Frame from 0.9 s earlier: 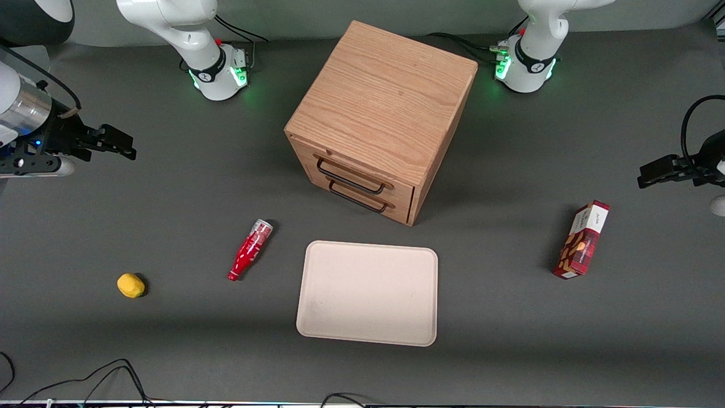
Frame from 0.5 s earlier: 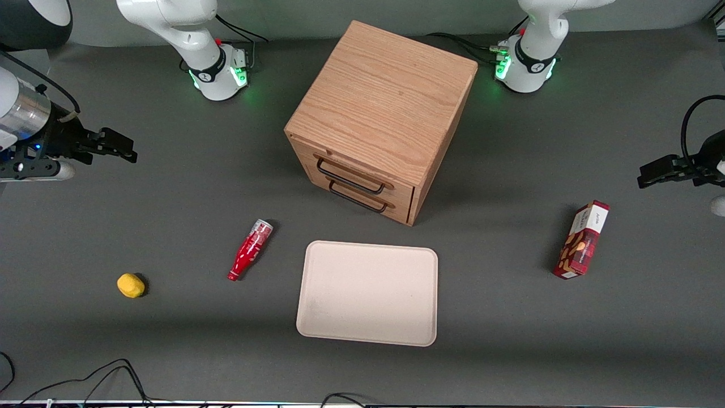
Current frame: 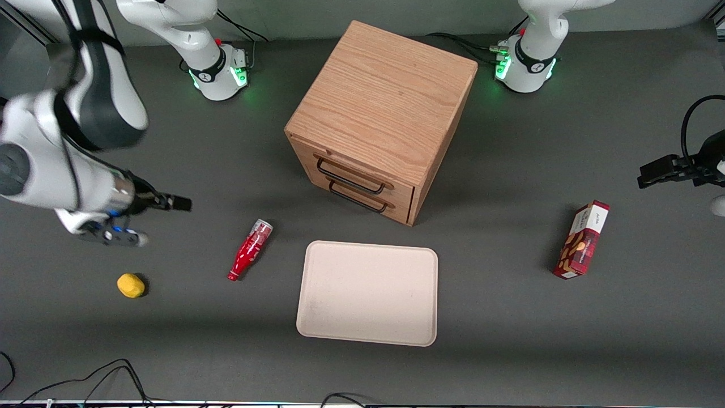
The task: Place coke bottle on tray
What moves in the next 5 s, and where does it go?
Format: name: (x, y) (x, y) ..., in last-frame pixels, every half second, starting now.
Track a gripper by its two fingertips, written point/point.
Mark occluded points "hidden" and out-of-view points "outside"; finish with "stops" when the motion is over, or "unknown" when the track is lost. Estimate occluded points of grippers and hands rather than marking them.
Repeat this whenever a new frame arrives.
red coke bottle: (250, 249) (250, 249) (251, 249) (252, 250) (254, 250) (254, 250) (254, 250) (247, 250) (215, 241) (156, 215) (199, 238)
gripper: (154, 202)/(189, 206) (215, 236)/(243, 248) (231, 247)/(256, 260) (245, 243)/(269, 257) (245, 243)/(269, 257) (246, 244)/(267, 256) (251, 246)/(265, 253) (250, 247)/(263, 254) (215, 239)/(230, 247) (149, 206)/(169, 214) (177, 228)/(198, 234)

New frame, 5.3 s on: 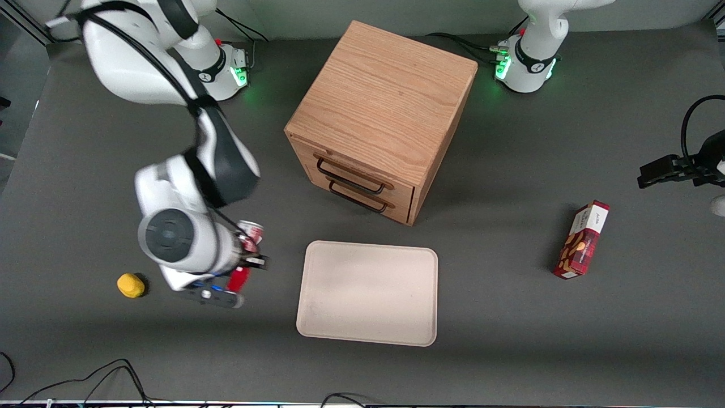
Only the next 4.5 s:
red coke bottle: (242, 260) (297, 286) (314, 285) stops
gripper: (236, 258)/(256, 262) (293, 280)/(310, 283) (308, 280)/(324, 282) (310, 284)/(326, 285) (305, 286)/(329, 288) (301, 286)/(332, 288) (275, 277)/(308, 281) (203, 237)/(241, 241) (132, 196)/(171, 196) (107, 175)/(146, 174)

